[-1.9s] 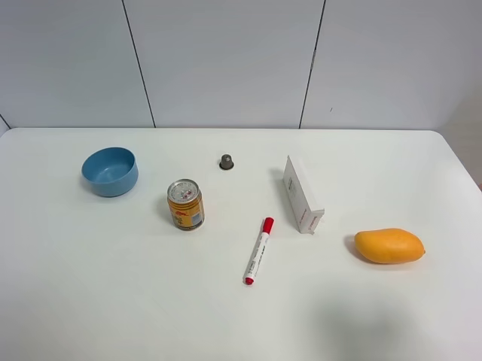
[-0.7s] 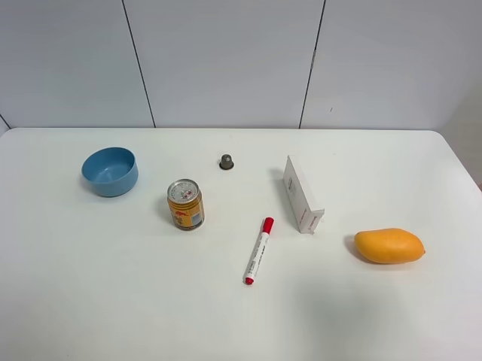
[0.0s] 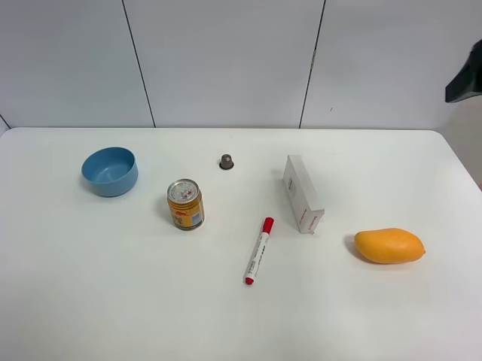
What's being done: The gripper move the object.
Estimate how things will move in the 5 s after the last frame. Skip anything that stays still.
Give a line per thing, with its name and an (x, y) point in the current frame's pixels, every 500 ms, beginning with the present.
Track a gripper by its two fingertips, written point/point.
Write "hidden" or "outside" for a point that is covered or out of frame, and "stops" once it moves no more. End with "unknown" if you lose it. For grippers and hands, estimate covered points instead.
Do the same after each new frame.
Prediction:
long white cardboard box: (304, 196) (304, 196) (304, 196) (304, 196) (307, 196) (310, 194) (323, 134) (263, 127) (183, 160) (160, 205) (159, 225)
black robot gripper: (447, 101)/(480, 99) (330, 132)/(387, 128) (287, 172)/(335, 166) (283, 190)/(327, 184) (291, 196)/(323, 189) (300, 199)/(320, 192) (312, 143)/(333, 134) (254, 140)/(268, 129) (161, 188)/(176, 175) (137, 237)/(149, 223) (137, 259)/(147, 245)

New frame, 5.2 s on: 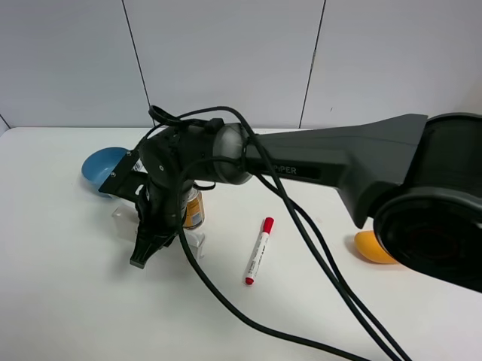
long white cardboard box: (158, 232) (155, 243) (156, 243) (160, 245) (161, 248) (161, 251) stops
black robot gripper: (137, 266)/(146, 252) (133, 276)/(142, 261) (136, 275)/(144, 260) (140, 277)/(148, 262) (137, 274)/(150, 250) (135, 270)/(152, 238) (133, 264)/(153, 229) (140, 250)/(162, 216) (201, 185)/(225, 153) (262, 121)/(288, 90) (304, 77)/(331, 47)

